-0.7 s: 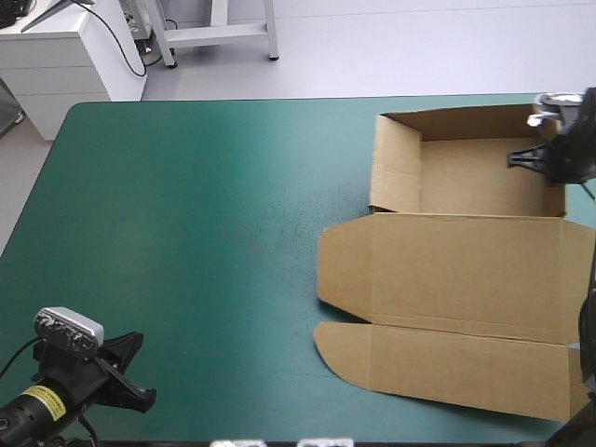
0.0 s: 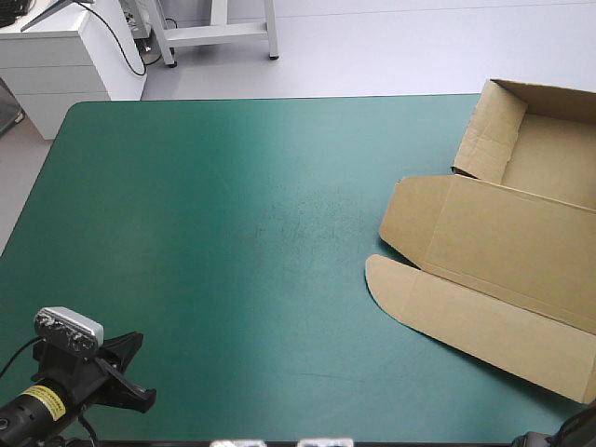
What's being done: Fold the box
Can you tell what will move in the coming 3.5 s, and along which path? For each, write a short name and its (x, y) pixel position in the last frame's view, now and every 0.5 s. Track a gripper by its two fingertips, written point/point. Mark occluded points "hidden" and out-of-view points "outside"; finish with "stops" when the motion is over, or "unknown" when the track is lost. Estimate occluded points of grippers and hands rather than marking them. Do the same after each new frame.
brown cardboard box: (526, 237) (520, 243) (517, 247) stops
left gripper: (141, 335)/(154, 396) (141, 333)/(154, 394) (139, 327)/(153, 390) (139, 320)/(154, 385) (136, 323)/(151, 393) (130, 333)/(145, 408) (132, 338)/(146, 412) (133, 339)/(148, 412)
right gripper: outside outside outside (469, 195)/(455, 236) (477, 283)/(463, 358) (507, 324)/(481, 403) (518, 331)/(486, 403) (520, 331)/(487, 401)

